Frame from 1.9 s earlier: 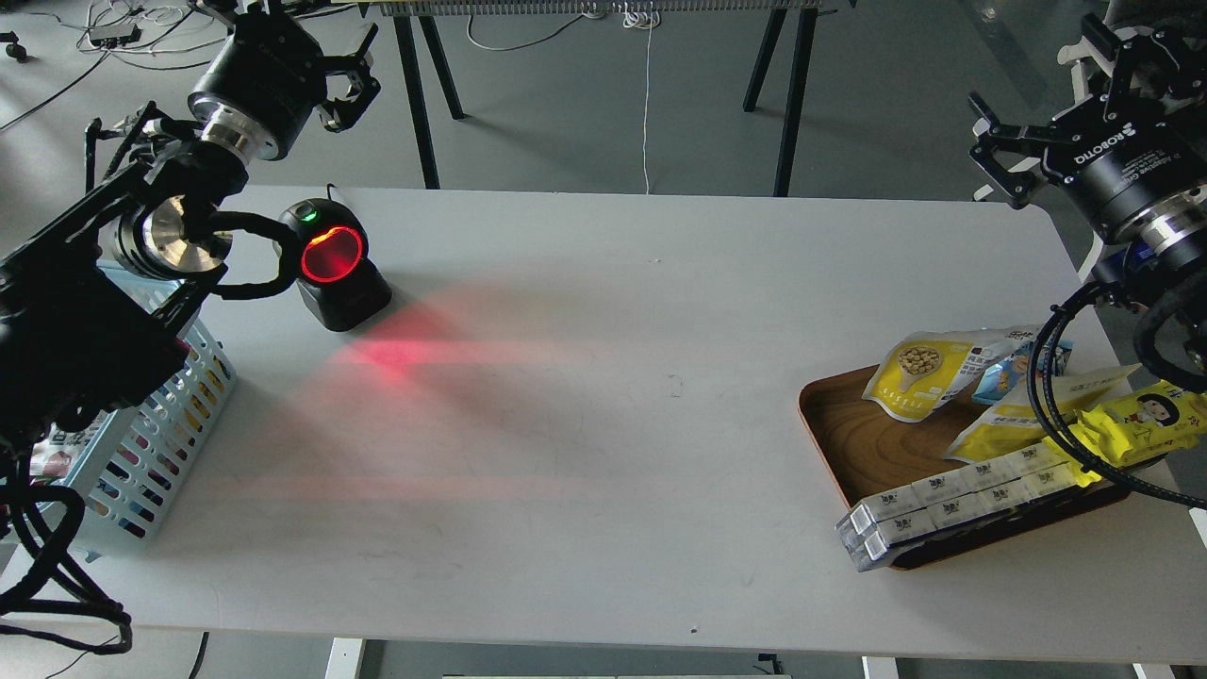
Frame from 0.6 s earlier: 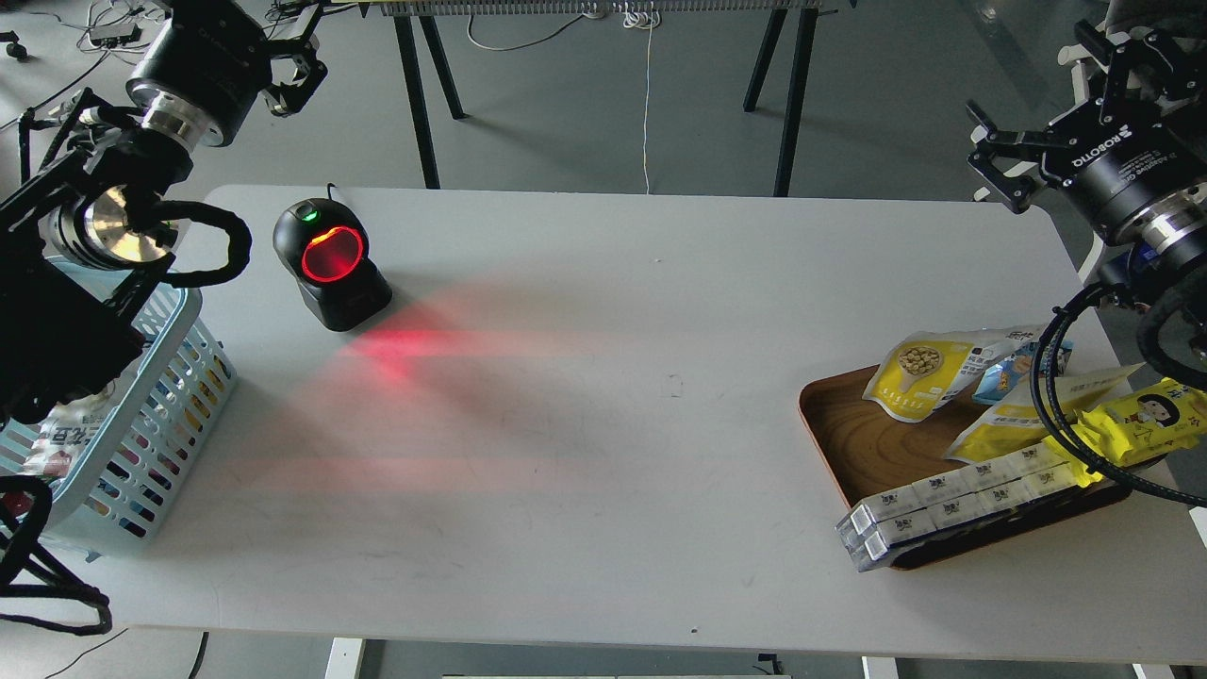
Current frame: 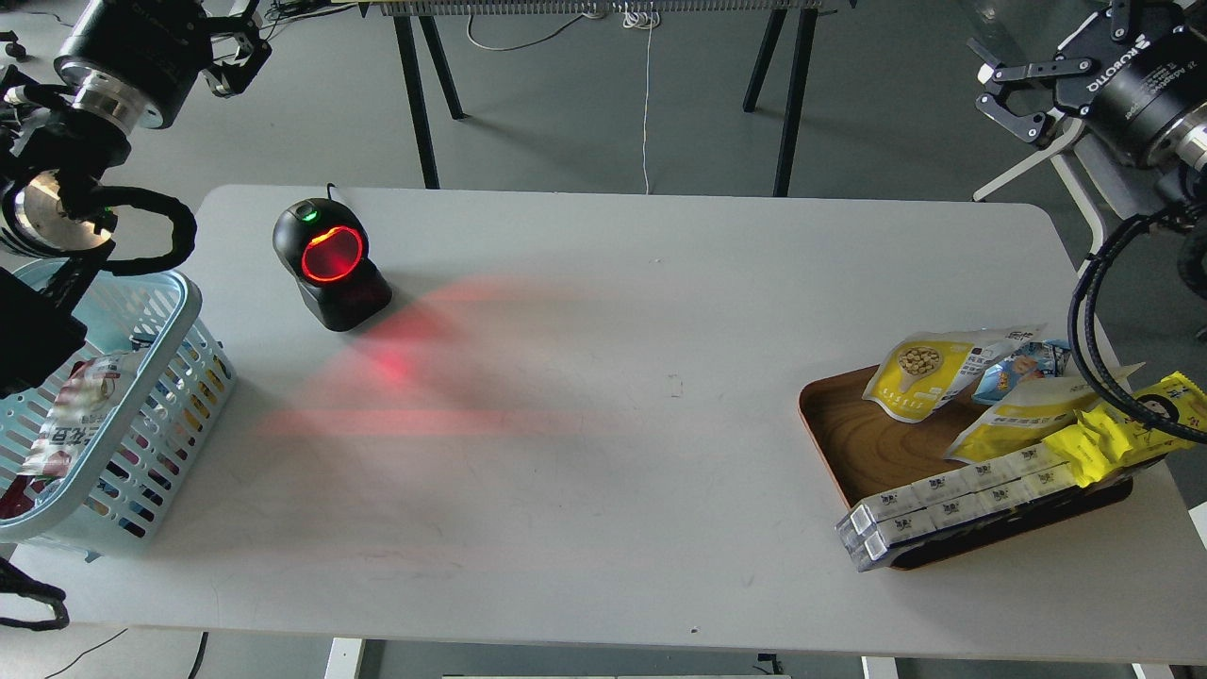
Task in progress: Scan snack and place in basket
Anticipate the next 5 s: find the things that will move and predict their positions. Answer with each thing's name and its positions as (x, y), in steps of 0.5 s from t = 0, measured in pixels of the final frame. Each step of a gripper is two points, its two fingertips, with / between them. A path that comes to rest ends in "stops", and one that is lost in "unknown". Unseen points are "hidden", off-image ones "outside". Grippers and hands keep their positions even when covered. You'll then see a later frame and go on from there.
yellow and white snack pouch: (941, 372) (941, 372) (941, 372) (941, 372) (941, 372) (941, 372) (939, 375) (936, 377) (919, 292) (745, 220) (585, 294)
robot's left gripper: outside/(269, 5) outside outside/(214, 5) outside/(174, 16) outside/(159, 11) outside/(153, 10) outside/(153, 11) outside/(155, 19) outside/(155, 26) stops
robot's right gripper: outside/(974, 38) outside (922, 38)/(957, 146) (1077, 155)/(1096, 258) (1008, 247)/(1018, 332) (991, 294)/(998, 349) (987, 337)/(988, 351) (980, 346)/(980, 346) (975, 262)/(975, 262) (835, 145)/(835, 145) (615, 246)/(615, 246)

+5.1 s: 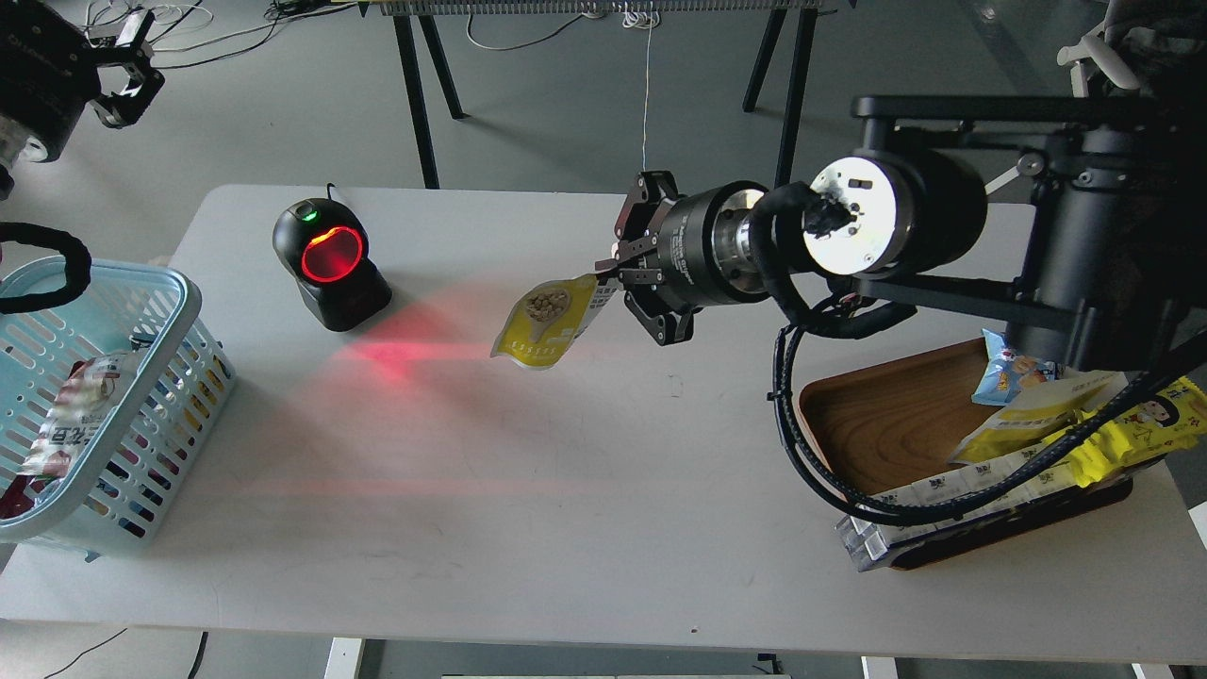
yellow and white snack pouch: (553, 319) (541, 364) (570, 394) (566, 377) (565, 375) stops
robot's left gripper: outside/(157, 34) outside/(159, 33) outside/(160, 33) outside/(157, 33) outside/(129, 14) outside outside (456, 211)/(394, 132) (533, 348)/(493, 272) (542, 351)/(522, 319) (525, 347)/(525, 347)
robot's right gripper: (603, 268)/(603, 268) (588, 320)/(588, 321) (608, 348)/(611, 359) (605, 289)/(625, 378) (654, 159)/(665, 257) outside/(895, 66) (1074, 1)/(970, 76) (1077, 17)/(974, 90) stops

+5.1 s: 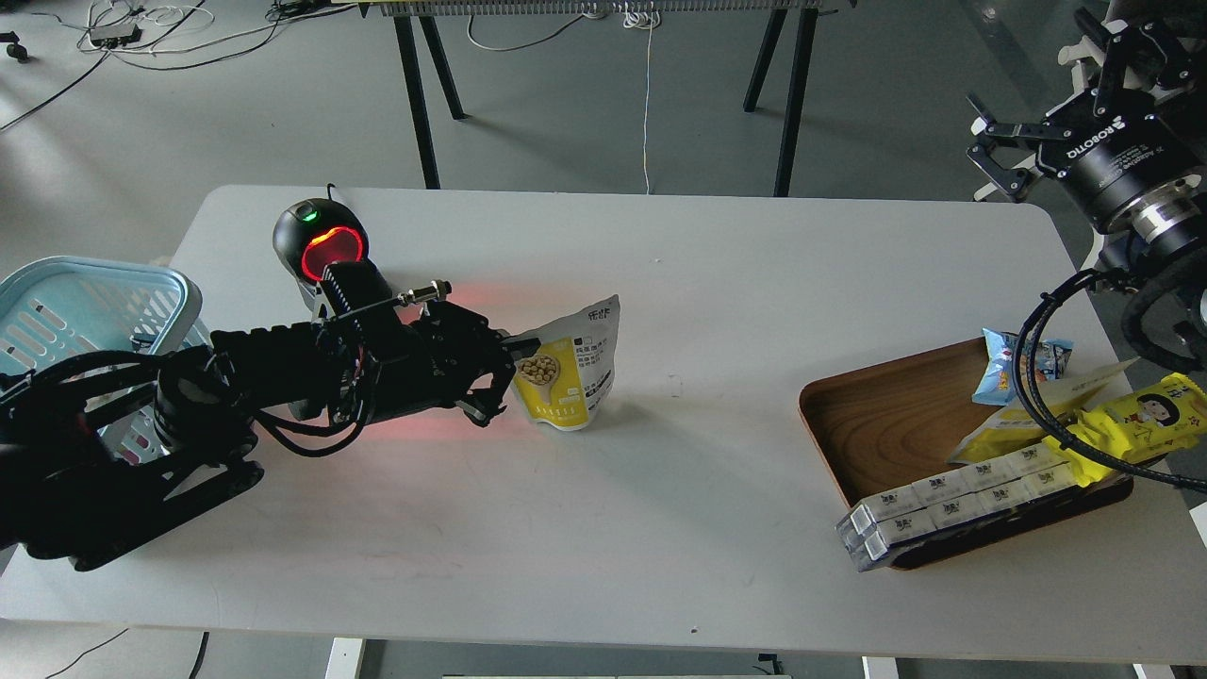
yellow and white snack pouch: (564, 366) (541, 308) (455, 324) (392, 334) (378, 277) (256, 208) (150, 261) (51, 327) (8, 396) (23, 443) (23, 443)
robot's left gripper: (526, 344)/(526, 344) (498, 289)/(498, 289) (377, 321)/(377, 321) (345, 299)/(345, 299) (348, 250)/(348, 250) (166, 162)/(166, 162) outside outside outside outside outside

